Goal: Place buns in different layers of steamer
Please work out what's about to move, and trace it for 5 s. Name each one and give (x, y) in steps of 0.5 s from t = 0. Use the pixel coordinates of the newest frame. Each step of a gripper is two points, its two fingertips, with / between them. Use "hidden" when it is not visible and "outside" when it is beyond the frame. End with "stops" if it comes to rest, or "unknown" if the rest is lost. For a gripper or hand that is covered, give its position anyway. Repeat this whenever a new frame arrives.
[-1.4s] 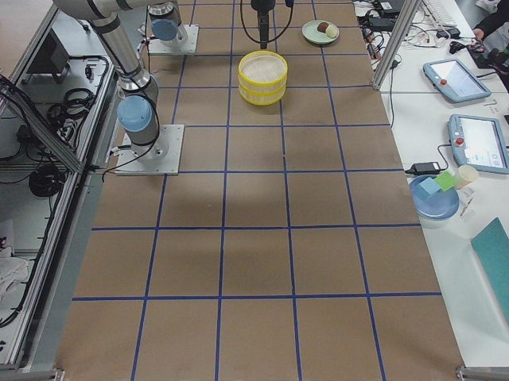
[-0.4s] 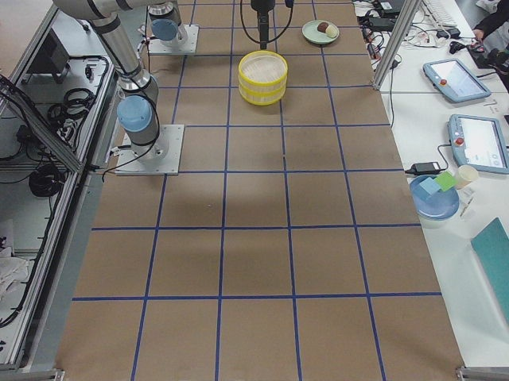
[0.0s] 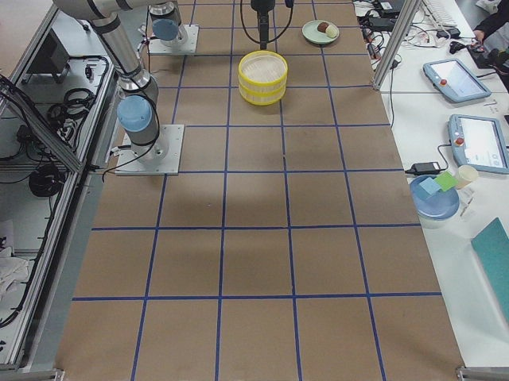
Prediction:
white bun: (332, 31) (332, 31) (332, 31) (332, 31) (332, 31) (332, 31) (332, 31) (332, 29) (332, 26) (332, 23) (329, 14)
robot's left gripper: outside outside/(286, 4) (306, 0)/(302, 11) (319, 6)/(314, 17) (328, 13)/(321, 24) (331, 22)/(323, 33) (331, 26)/(322, 36) (330, 28)/(323, 38) (328, 32)/(326, 35) (329, 25)/(328, 26) (326, 14)/(325, 15)
robot's right gripper: (262, 34)/(264, 49) (262, 35)/(264, 49) (262, 35)/(263, 49) (262, 35)/(263, 49) (262, 35)/(263, 49) (262, 35)/(263, 49) (262, 35)/(263, 49) (262, 35)/(263, 49) (262, 35)/(263, 49) (263, 34)/(264, 49) (264, 51)/(267, 65)

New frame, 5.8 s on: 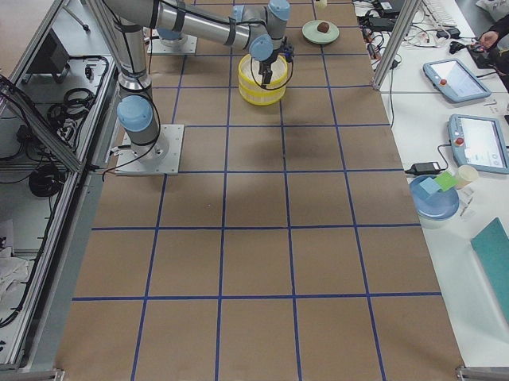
white bun: (321, 3) (312, 2) (302, 1) hidden hidden hidden hidden hidden (253, 83) stops
yellow steamer layer: (262, 72) (262, 71) (262, 69) (260, 64) (256, 56) (252, 48) (251, 50) (251, 51) (250, 53) (255, 54) (261, 55)
robot's left gripper: (316, 4)/(316, 4) (306, 1)/(306, 2) outside (292, 5)/(292, 6) (282, 29)/(282, 29) (269, 50)/(269, 50) (263, 58)/(263, 59) (262, 54)/(264, 60) (270, 40)/(274, 48) (282, 23)/(285, 31) (291, 10)/(291, 19)
robot's right gripper: (261, 78)/(263, 90) (261, 85)/(262, 92) (262, 85)/(263, 87) (260, 68)/(260, 70) (254, 63)/(254, 65) (251, 65)/(251, 66) (250, 67)/(250, 68) (250, 69)/(250, 70) (250, 69)/(250, 70) (254, 63)/(253, 64) (260, 67)/(260, 69)

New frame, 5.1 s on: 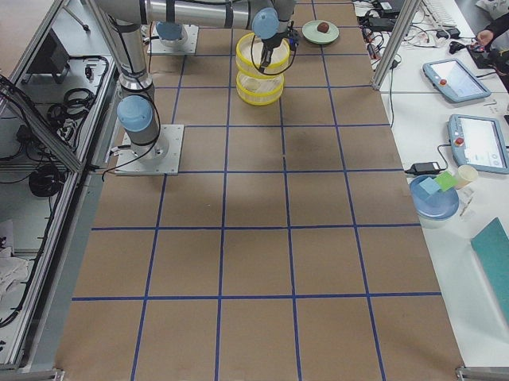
brown bun: (323, 27) (323, 27) (323, 27) (323, 27) (323, 27) (324, 24) (324, 21) (322, 18) (317, 13) (306, 15) (290, 26)
yellow steamer layer: (262, 55) (262, 62) (261, 69) stops
robot's left gripper: (291, 9)/(291, 18) (303, 6)/(300, 16) (315, 12)/(310, 22) (324, 18)/(318, 28) (324, 26)/(319, 36) (323, 31)/(319, 37) (323, 30)/(322, 32) (322, 24)/(321, 26) (316, 20)/(316, 21) (302, 16)/(303, 17) (287, 31)/(288, 32)
robot's right gripper: (261, 71)/(261, 72) (263, 83)/(263, 84) (262, 86)/(262, 87) (261, 87)/(262, 88) (261, 88)/(261, 89) (261, 88)/(261, 89) (260, 88)/(260, 90) (264, 72)/(266, 84) (264, 45)/(265, 60) (260, 33)/(260, 48) (254, 35)/(254, 50)

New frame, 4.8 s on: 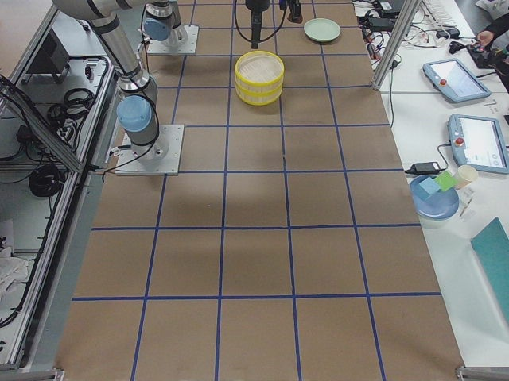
brown bun: (297, 18) (279, 38) (269, 50) (263, 59) (256, 73) stops
robot's left gripper: (294, 23)/(294, 24) (275, 43)/(276, 45) (263, 55)/(264, 56) (258, 53)/(262, 59) (259, 46)/(266, 56) (268, 29)/(274, 38) (278, 6)/(280, 15) outside/(278, 2) outside outside outside

